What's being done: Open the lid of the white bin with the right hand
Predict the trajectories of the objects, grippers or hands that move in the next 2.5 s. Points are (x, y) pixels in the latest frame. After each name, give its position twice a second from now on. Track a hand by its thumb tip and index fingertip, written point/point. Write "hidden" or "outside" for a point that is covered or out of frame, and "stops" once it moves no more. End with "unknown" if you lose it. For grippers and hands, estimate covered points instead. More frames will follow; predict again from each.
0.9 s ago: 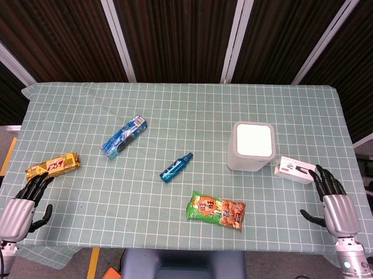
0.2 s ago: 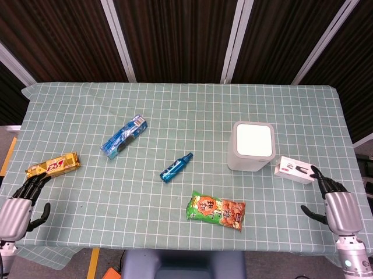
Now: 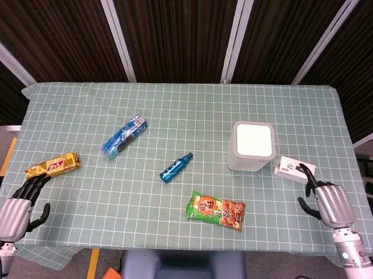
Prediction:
right robot hand: (299, 198)/(300, 164) (282, 185)/(277, 155) (265, 180)/(257, 152) (264, 179)/(255, 150) (265, 178)/(256, 149) (291, 179)/(295, 143)

